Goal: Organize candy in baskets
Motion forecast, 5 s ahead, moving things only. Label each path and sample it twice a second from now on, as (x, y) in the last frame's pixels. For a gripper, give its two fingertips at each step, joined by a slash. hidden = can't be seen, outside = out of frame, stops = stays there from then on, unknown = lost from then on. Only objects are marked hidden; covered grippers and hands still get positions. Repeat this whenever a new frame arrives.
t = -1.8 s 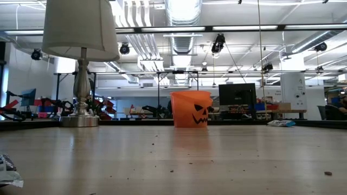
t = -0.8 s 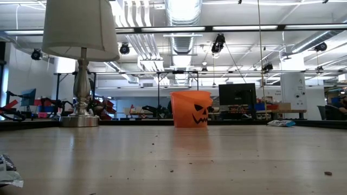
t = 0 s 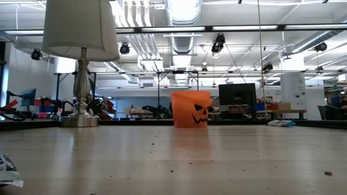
robot's left gripper: outside outside outside outside outside outside outside outside (95, 0)/outside (104, 6)/outside (108, 8)/(105, 3)
robot's right gripper: outside outside outside outside outside outside outside outside (302, 24)/(311, 29) (267, 48)/(274, 49) (266, 70)/(272, 69)

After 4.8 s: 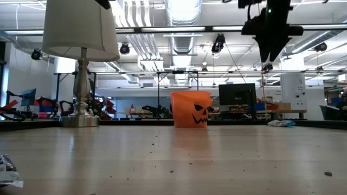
white and blue snack bar: (281, 123) (281, 123) (281, 123) (281, 123) (281, 123) (281, 123) (281, 123) (281, 123) (285, 107) (291, 78) (284, 54)
robot's left gripper: (108, 8)/(104, 2) (108, 8)/(105, 3) (110, 10)/(108, 5) (110, 10)/(108, 5) (110, 10)/(108, 5) (111, 11)/(109, 6) (111, 11)/(109, 6) (111, 11)/(109, 6) (111, 16)/(110, 15) (110, 16)/(109, 17) (108, 17)/(107, 18)
robot's right gripper: (264, 61)/(271, 61) (270, 88)/(277, 87) (275, 103)/(282, 101) (281, 118)/(287, 114) (280, 120)/(287, 118) (280, 121)/(287, 119) (283, 128)/(290, 126) (284, 126)/(285, 125) (288, 109)/(289, 109) (295, 78)/(296, 78) (290, 52)/(291, 53)

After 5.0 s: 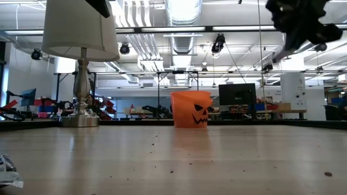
robot's left gripper: (108, 17)/(107, 18) (105, 19)/(104, 19) (103, 19)/(103, 20) (103, 19)/(103, 20) (104, 19)/(103, 20) (103, 20)/(101, 20) (107, 30)/(106, 24) (109, 51)/(108, 42) (107, 71)/(104, 64) (72, 101)/(50, 95) (50, 103)/(16, 97)
robot's right gripper: (290, 52)/(291, 53) (311, 10)/(312, 11) outside outside outside outside outside/(292, 6) outside/(285, 6) outside/(288, 7) (280, 6)/(283, 12) (278, 7)/(282, 14)

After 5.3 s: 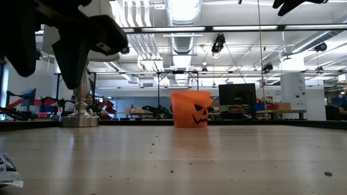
white and dark wrapped snack bar: (6, 172) (6, 172) (6, 172) (10, 168) (10, 124) (4, 68) hidden hidden hidden hidden hidden
robot's left gripper: (70, 87)/(32, 76) (50, 101)/outside (16, 146)/outside (10, 173)/outside outside outside outside outside outside outside outside

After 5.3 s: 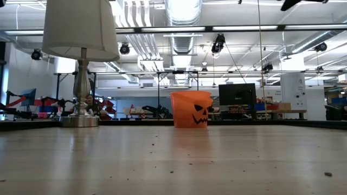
robot's right gripper: (281, 1)/(284, 10) outside outside outside outside outside outside outside outside outside outside

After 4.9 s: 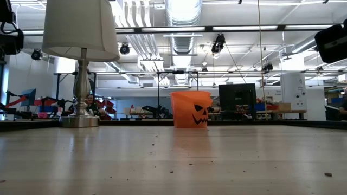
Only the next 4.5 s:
robot's left gripper: outside (60, 11)/outside outside outside outside outside outside outside outside outside

